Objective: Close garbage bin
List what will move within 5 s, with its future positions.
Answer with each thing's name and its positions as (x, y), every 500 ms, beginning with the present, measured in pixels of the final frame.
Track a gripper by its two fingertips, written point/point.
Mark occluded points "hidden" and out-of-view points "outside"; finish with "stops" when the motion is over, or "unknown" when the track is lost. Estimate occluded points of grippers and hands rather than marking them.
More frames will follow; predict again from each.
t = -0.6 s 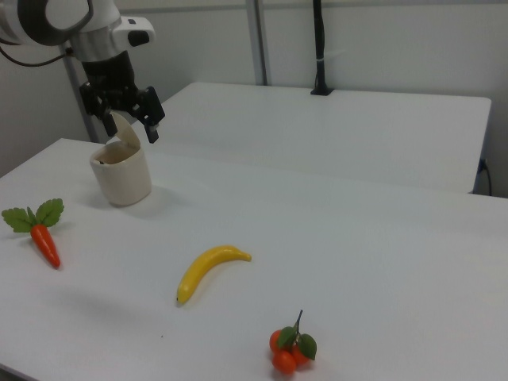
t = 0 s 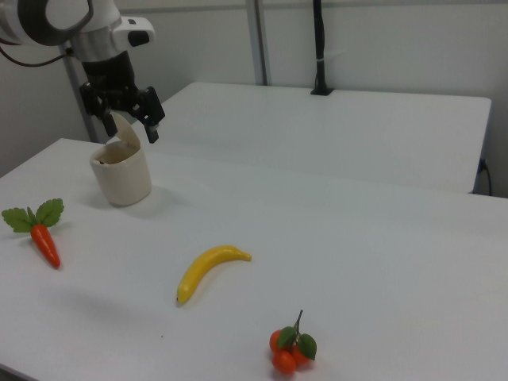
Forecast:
cream garbage bin lid: (122, 129) (122, 129) (122, 129) (122, 129) (122, 129) (122, 129) (122, 129) (121, 130) (119, 131) (117, 133) (116, 140)
gripper: (154, 140)/(116, 135) (150, 143)/(123, 139) (135, 143)/(132, 143) (139, 134)/(138, 134) (144, 117)/(143, 117) (138, 106)/(137, 106) (128, 105)/(128, 105) (127, 110)/(126, 110) (127, 112)/(126, 112) (121, 120)/(120, 120) (115, 139)/(114, 139)

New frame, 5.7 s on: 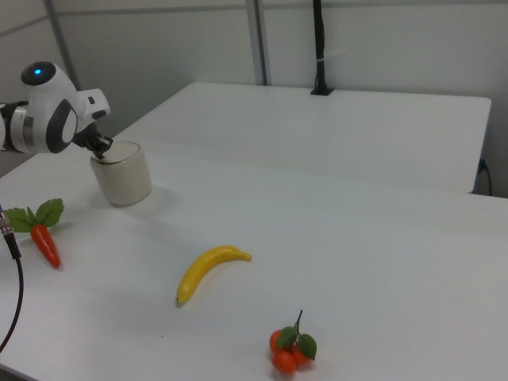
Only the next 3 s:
gripper: (102, 154)/(101, 154) (102, 158)/(102, 157) (103, 157)/(102, 157) (116, 143)/(107, 141) (113, 135)/(83, 126) (119, 137)/(91, 125) (128, 141)/(95, 131)

